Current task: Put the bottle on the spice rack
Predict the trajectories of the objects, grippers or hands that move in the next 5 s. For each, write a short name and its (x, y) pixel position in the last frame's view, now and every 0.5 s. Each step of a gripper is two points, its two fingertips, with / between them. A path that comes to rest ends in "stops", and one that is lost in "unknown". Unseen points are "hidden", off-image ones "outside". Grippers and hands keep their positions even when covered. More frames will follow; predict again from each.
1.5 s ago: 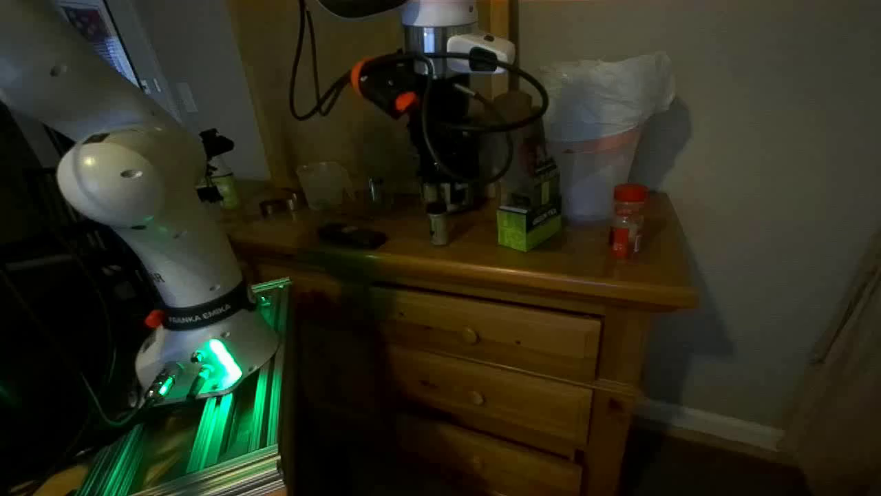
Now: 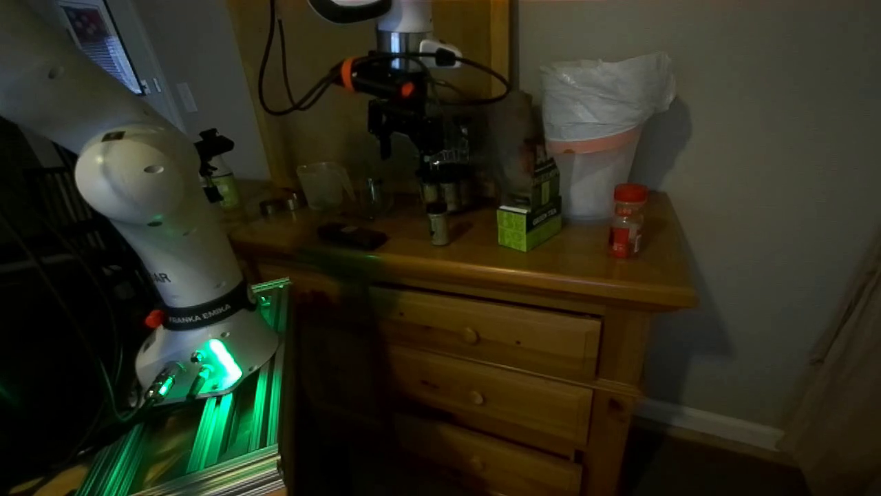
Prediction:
small spice bottle with black cap: (438, 225) (438, 225) (438, 225) (439, 224) (440, 224) (440, 220) (438, 169) (442, 105) (444, 113) (448, 127) (449, 135)
gripper: (425, 173)/(389, 160) (420, 171)/(384, 160) (437, 177)/(402, 172) (441, 204)/(408, 199) (447, 221)/(420, 216) (447, 221)/(431, 218) (447, 164)/(429, 165) (451, 90)/(431, 95) (455, 110)/(436, 113) (459, 124)/(441, 126) (459, 132)/(441, 133)

